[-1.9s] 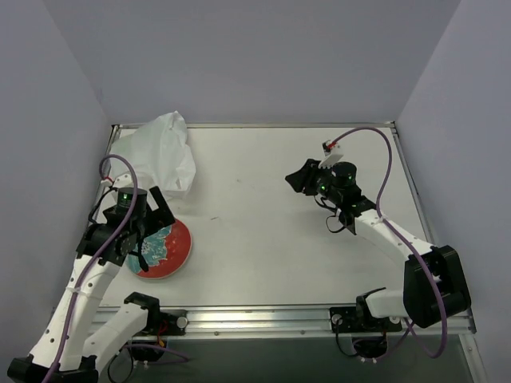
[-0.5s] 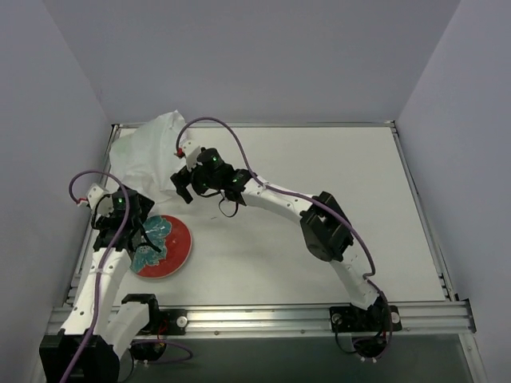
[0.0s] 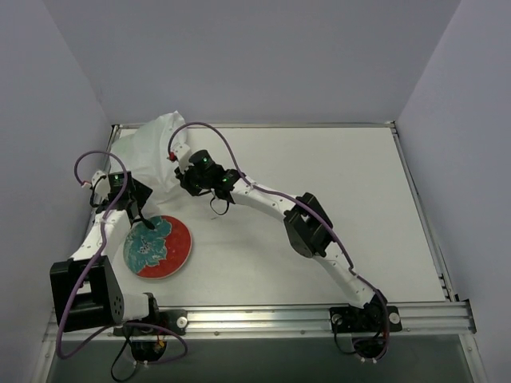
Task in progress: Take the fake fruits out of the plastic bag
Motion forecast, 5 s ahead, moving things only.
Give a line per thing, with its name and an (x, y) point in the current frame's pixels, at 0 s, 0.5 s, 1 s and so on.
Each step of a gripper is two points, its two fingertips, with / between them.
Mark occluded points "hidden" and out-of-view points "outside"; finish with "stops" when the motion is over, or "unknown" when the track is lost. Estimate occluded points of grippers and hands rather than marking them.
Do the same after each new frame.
white plastic bag: (151, 158) (160, 156) (172, 165) (183, 187) (186, 191) (187, 191) (186, 193) (193, 191) (194, 195) (195, 199) (199, 202)
left gripper: (148, 188)/(152, 191) (146, 181)/(149, 183) (137, 164)/(140, 166) (141, 173)/(143, 176) (145, 174)/(147, 176) (148, 171)/(150, 174) (149, 170)/(151, 173) (148, 172)/(150, 174) (148, 177)/(150, 179) (146, 170)/(148, 173) (151, 168)/(153, 171)
right gripper: (176, 173)/(180, 180) (197, 170)/(199, 173) (212, 186)/(217, 192) (208, 214)/(222, 229) (229, 167)/(243, 181) (225, 149)/(240, 163) (218, 149)/(224, 154) (204, 130)/(207, 133) (199, 123)/(200, 126) (223, 104)/(224, 107) (209, 152)/(224, 150)

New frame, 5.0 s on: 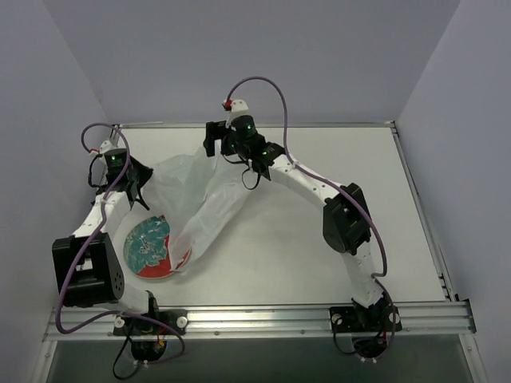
white plastic bag: (200, 202) (205, 202) (201, 202) (201, 181) (205, 188) (207, 187) (208, 184) (207, 182) (206, 179) stops
left gripper: (152, 168)/(153, 171) (159, 169)/(160, 172) (160, 168)/(162, 171) (157, 171)/(158, 173) (155, 182)/(157, 185) (157, 182)/(158, 185) (159, 183)/(160, 185) (156, 184)/(158, 187) (145, 189)/(159, 200) (163, 204)/(184, 220) (179, 202)/(198, 214)
right gripper: (208, 155)/(224, 153) (233, 161)/(251, 164) (221, 156)/(225, 158) (203, 122)/(206, 125) (216, 136)/(225, 140) (238, 135)/(253, 138) (217, 189)/(233, 205) (196, 227)/(205, 244) (201, 220)/(205, 226) (204, 213)/(206, 217) (205, 213)/(207, 217)

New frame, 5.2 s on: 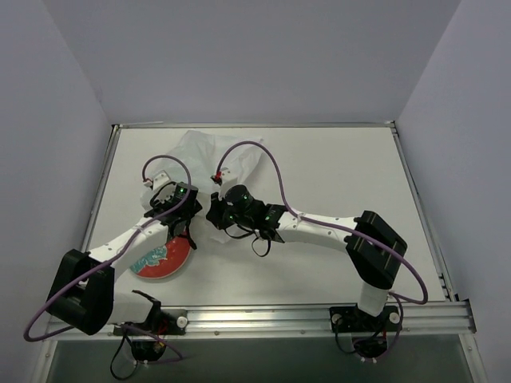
white plastic bag: (206, 178) (206, 178) (208, 177) (208, 176) (207, 173) (205, 171) (205, 171) (206, 172) (210, 173) (215, 173) (217, 173)
left gripper: (182, 197)/(201, 207) (181, 196)/(200, 204) (182, 193)/(200, 200) (179, 187)/(196, 195) (169, 203)/(185, 213) (159, 227)/(176, 234) (157, 225)/(175, 234) (179, 213)/(198, 224) (192, 191)/(210, 200) (198, 179)/(215, 187) (200, 175)/(217, 182)
right gripper: (206, 215)/(208, 219) (207, 215)/(209, 219) (208, 215)/(210, 218) (209, 211)/(212, 214) (212, 202)/(215, 205) (214, 195)/(216, 198) stops

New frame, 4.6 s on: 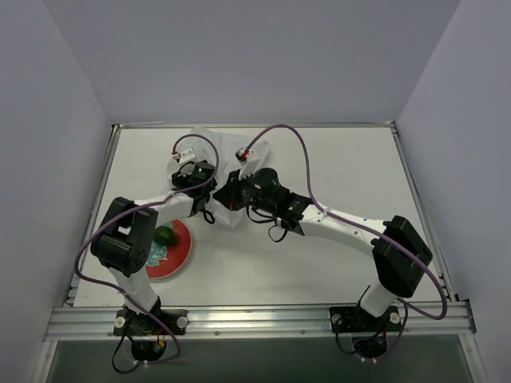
light green starfruit: hidden hidden hidden hidden (179, 194) hidden hidden (157, 253) (155, 252) stops
left gripper: (199, 177)/(216, 185) (201, 174)/(217, 181) (201, 174)/(216, 182) (192, 177)/(207, 189) (168, 185)/(191, 203) (146, 238)/(163, 251) (148, 244)/(164, 254) (148, 242)/(165, 253) (168, 223)/(186, 236) (202, 188)/(221, 197) (204, 169)/(222, 176)
right gripper: (212, 195)/(215, 198) (212, 196)/(215, 199) (213, 196)/(216, 199) (215, 193)/(217, 196) (218, 188)/(221, 191) (220, 184)/(223, 187) (225, 187)/(227, 191) (228, 190)/(230, 193) (230, 192)/(232, 196) stops

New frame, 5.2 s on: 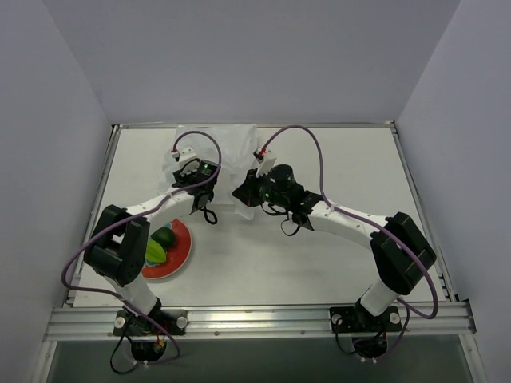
bunch of green grapes: hidden hidden hidden hidden (203, 180) (208, 201) (176, 228) (181, 239) (171, 249) (174, 266) (174, 266)
left gripper: (200, 167)/(218, 173) (197, 169)/(212, 175) (196, 173)/(206, 178) (193, 175)/(202, 180) (199, 174)/(205, 181) (203, 196)/(207, 201) (171, 225)/(177, 231) (176, 235)/(181, 240) (168, 244)/(172, 250) (164, 246)/(169, 254) (164, 242)/(173, 254)

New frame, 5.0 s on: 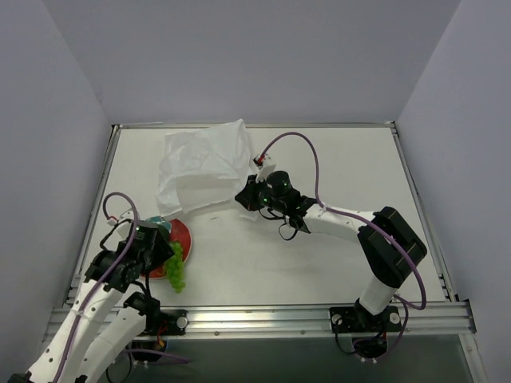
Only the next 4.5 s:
bunch of green grapes: (174, 266) (174, 267) (173, 257) (173, 236) (170, 237) (167, 248) (167, 253) stops
left gripper: (164, 242)/(173, 254) (166, 251)/(182, 250) (170, 245)/(179, 243) (169, 231)/(177, 229) (171, 231)/(180, 229) (170, 241)/(182, 241) (169, 233)/(188, 235) (141, 195)/(158, 185) (111, 206)/(143, 200) (113, 215)/(142, 209)
right gripper: (234, 196)/(236, 199) (234, 196)/(236, 199) (234, 196)/(236, 199) (234, 196)/(236, 199) (235, 196)/(238, 199) (238, 193)/(241, 196) (238, 192)/(240, 195) (237, 198)/(246, 208) (258, 179)/(267, 200) (305, 175)/(304, 201)

